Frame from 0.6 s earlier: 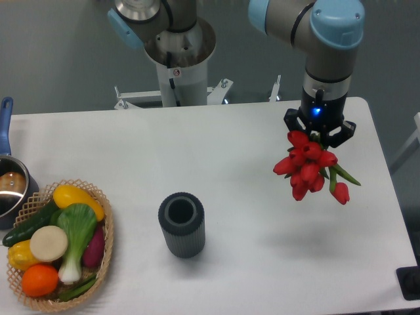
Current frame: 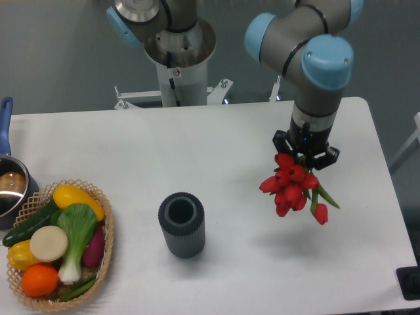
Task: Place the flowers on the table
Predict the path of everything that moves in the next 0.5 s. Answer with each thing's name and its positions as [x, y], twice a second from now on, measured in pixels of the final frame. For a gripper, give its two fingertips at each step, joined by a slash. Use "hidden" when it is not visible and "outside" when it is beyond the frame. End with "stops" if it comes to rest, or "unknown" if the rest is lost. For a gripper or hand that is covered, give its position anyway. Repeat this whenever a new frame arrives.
red tulip bouquet: [296, 186] [280, 212]
gripper: [301, 171]/[298, 170] [306, 186]/[273, 172]

